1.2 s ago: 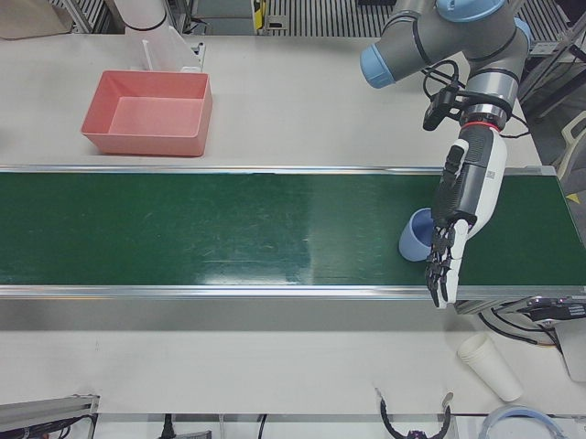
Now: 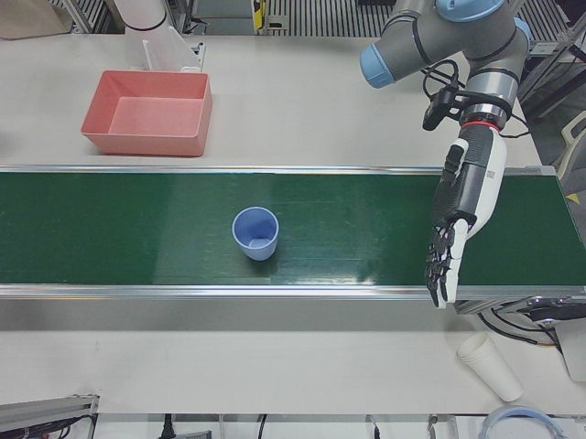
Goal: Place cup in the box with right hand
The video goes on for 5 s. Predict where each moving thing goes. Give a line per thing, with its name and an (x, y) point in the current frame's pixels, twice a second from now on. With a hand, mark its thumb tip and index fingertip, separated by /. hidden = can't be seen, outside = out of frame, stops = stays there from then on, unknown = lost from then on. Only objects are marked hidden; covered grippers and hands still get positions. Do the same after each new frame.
blue plastic cup: (256, 233) (185, 233) (114, 232) (47, 233) (4, 234) hidden hidden hidden hidden hidden hidden

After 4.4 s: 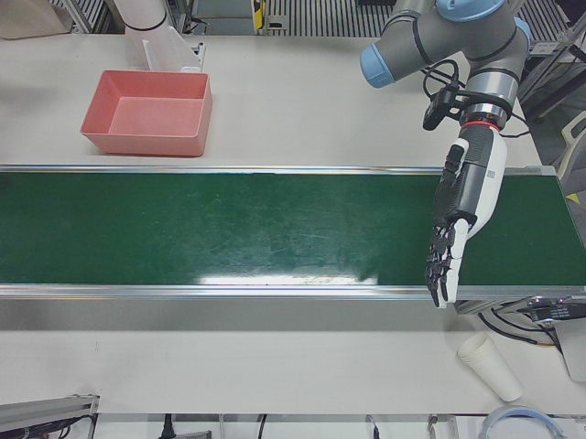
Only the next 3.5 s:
blue plastic cup: hidden hidden (94, 60) (108, 81) (127, 109) (131, 105) (135, 101) (137, 98)
left robot hand: outside outside (103, 37)/(103, 68) (104, 32)/(107, 71) (104, 25)/(112, 75) outside outside outside

